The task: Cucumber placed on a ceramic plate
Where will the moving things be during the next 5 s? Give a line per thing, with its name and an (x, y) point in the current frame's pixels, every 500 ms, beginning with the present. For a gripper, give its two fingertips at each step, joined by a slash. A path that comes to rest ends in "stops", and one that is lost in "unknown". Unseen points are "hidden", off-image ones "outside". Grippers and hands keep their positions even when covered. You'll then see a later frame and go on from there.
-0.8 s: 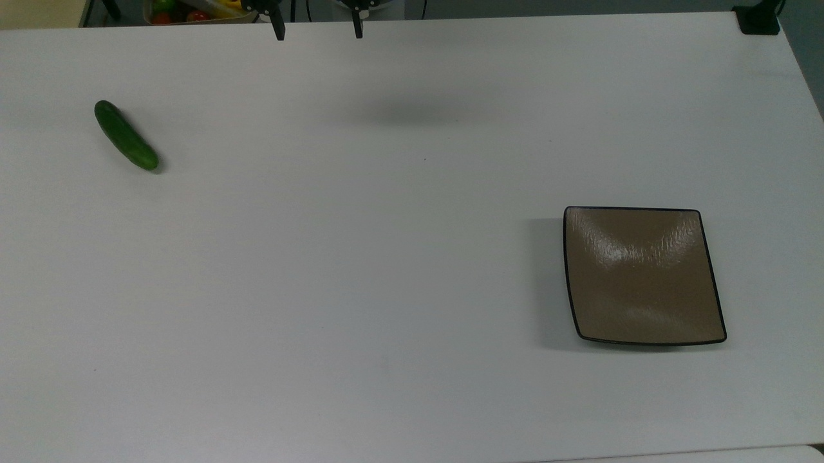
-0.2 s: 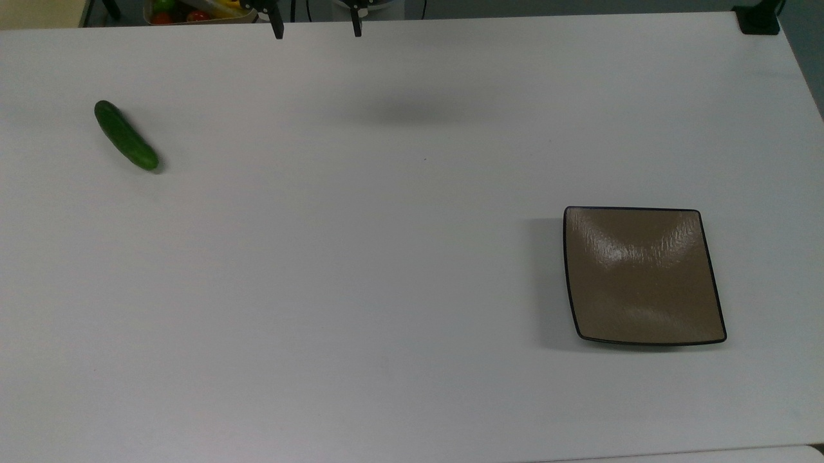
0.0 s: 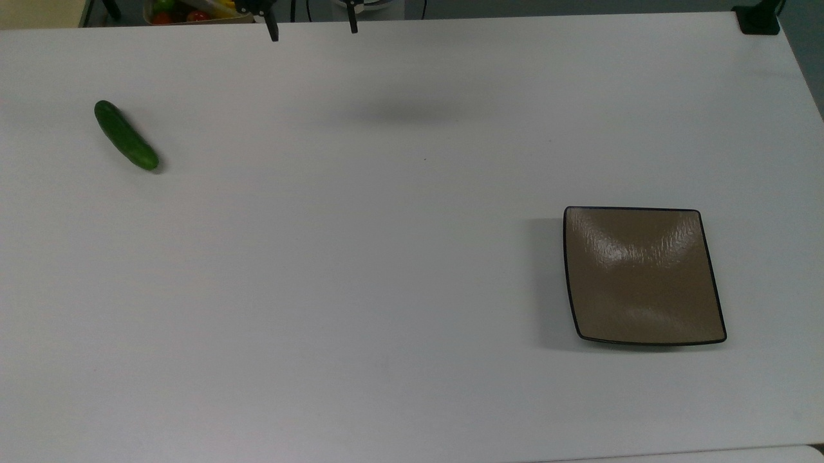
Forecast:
green cucumber: (126, 135) (126, 135) (126, 135) (126, 135) (126, 135) (127, 136) (126, 132) (127, 94) (175, 42) (285, 52) (441, 89)
black two-finger gripper: (274, 41)/(354, 32) (223, 44)/(295, 10) (189, 39)/(257, 4) (134, 98)/(199, 69) (98, 144)/(158, 122) (112, 154)/(158, 136) (118, 147)/(147, 136) (119, 112)/(150, 100) (165, 61)/(200, 50) (271, 71)/(309, 63) (424, 113)/(465, 105)

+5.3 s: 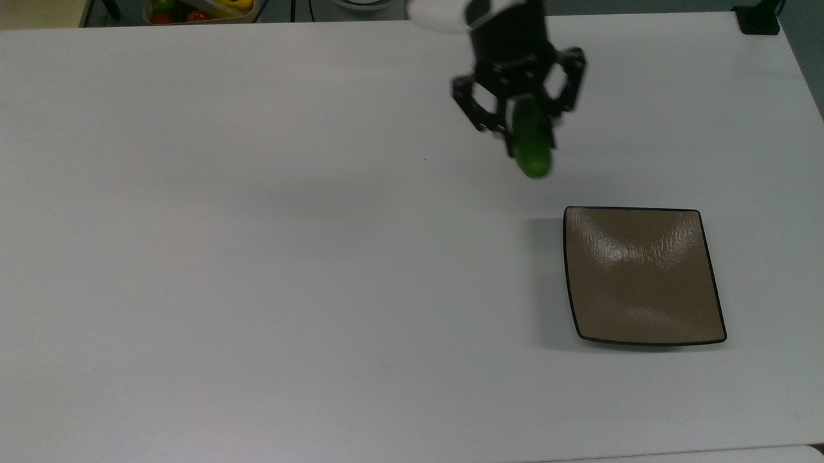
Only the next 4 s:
green cucumber: (528, 130) (606, 198) (636, 250) (633, 278) (632, 287) stops
black two-finger gripper: (511, 157)/(554, 148) (592, 225)/(632, 215) (624, 274)/(660, 264) (615, 282)/(671, 268) (594, 251)/(668, 234) (548, 193)/(632, 174) (464, 116)/(550, 103) outside outside

